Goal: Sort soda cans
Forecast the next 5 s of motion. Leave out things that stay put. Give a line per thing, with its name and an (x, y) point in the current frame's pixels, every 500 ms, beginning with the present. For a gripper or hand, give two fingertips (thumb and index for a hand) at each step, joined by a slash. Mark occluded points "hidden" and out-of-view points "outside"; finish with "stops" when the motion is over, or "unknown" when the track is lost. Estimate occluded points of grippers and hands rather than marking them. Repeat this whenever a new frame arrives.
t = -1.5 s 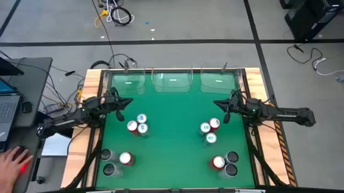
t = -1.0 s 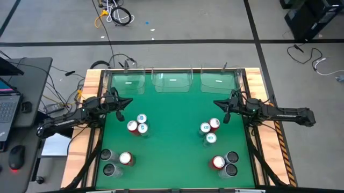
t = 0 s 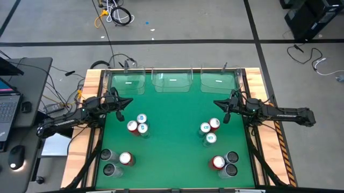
robot's left gripper: (133, 99)/(133, 100) (133, 99)/(133, 100) (133, 98)/(133, 98) (133, 98)/(133, 98) (132, 97)/(132, 97) (128, 100)/(128, 100) (139, 103)/(139, 103) (142, 100)/(142, 100) (137, 105)/(138, 106) (131, 118)/(131, 119) (131, 126)/(131, 128)

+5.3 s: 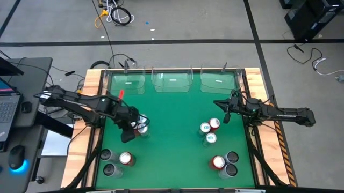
robot's left gripper: (133, 129)/(134, 134) (128, 122)/(132, 132) (129, 119)/(133, 131) (130, 119)/(134, 132) (131, 120)/(134, 134) (128, 123)/(130, 132) (126, 124)/(128, 132) (127, 122)/(130, 136) (130, 122)/(133, 134) (132, 123)/(134, 135) (129, 123)/(131, 133)

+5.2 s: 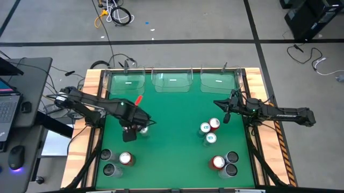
red soda can: (135, 127) (139, 110) (139, 96) (137, 85) (136, 75) (139, 74) stops
slim blue and silver can: (145, 131) (156, 134) (162, 135) stops
robot's left gripper: (128, 120)/(130, 131) (132, 103)/(137, 113) (126, 83)/(134, 90) (125, 70)/(133, 76) (131, 69)/(138, 75) (134, 69)/(141, 74) (135, 69)/(142, 74) (135, 69)/(143, 75) (134, 66)/(142, 73) (141, 58)/(147, 65) (164, 57)/(164, 60)

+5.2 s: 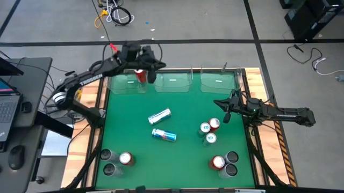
robot's left gripper: (165, 64)/(165, 65) (165, 80)/(165, 80) (160, 89)/(160, 90) (156, 93)/(156, 94) (154, 94)/(154, 95) (150, 95)/(150, 96) stops
robot's right gripper: (214, 101)/(214, 101) (214, 101)/(214, 101) (217, 96)/(217, 96) (217, 92)/(217, 92) (189, 95)/(189, 92) (172, 109)/(171, 102) (168, 117)/(166, 107) (168, 117)/(166, 110) (176, 108)/(174, 101) (198, 99)/(195, 91) (206, 97)/(203, 90)

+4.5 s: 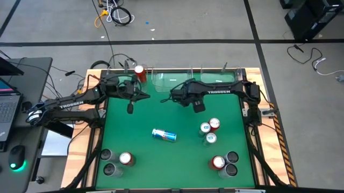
robot's right gripper: (198, 99)/(195, 91) (206, 97)/(203, 90) (210, 98)/(206, 91) (208, 102)/(202, 93) (204, 102)/(198, 93) (199, 107)/(196, 96) (198, 104)/(197, 94) (199, 105)/(198, 96) (194, 96)/(194, 88) (186, 70)/(186, 61) (188, 70)/(189, 63)

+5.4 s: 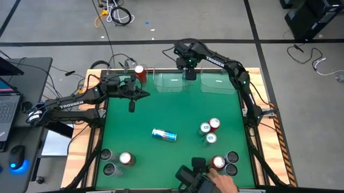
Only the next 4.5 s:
human hand: (207, 174)/(210, 169) (204, 171)/(208, 165) (203, 169)/(209, 163) (206, 180)/(210, 174) (208, 191)/(210, 185) outside outside outside outside outside
robot's left gripper: (150, 94)/(150, 94) (150, 94)/(150, 95) (150, 95)/(150, 95) (150, 95)/(150, 95) (150, 96)/(150, 97) (150, 101)/(150, 101) (150, 106)/(150, 106) (150, 108)/(150, 109) (150, 111)/(150, 111) (149, 119)/(149, 120)
robot's right gripper: (189, 73)/(190, 66) (187, 72)/(187, 64) (188, 69)/(189, 59) (188, 69)/(188, 59) (184, 85)/(185, 77) (176, 119)/(176, 113) (170, 139)/(171, 131) (169, 146)/(172, 134) (172, 144)/(174, 136) (176, 137)/(177, 129)

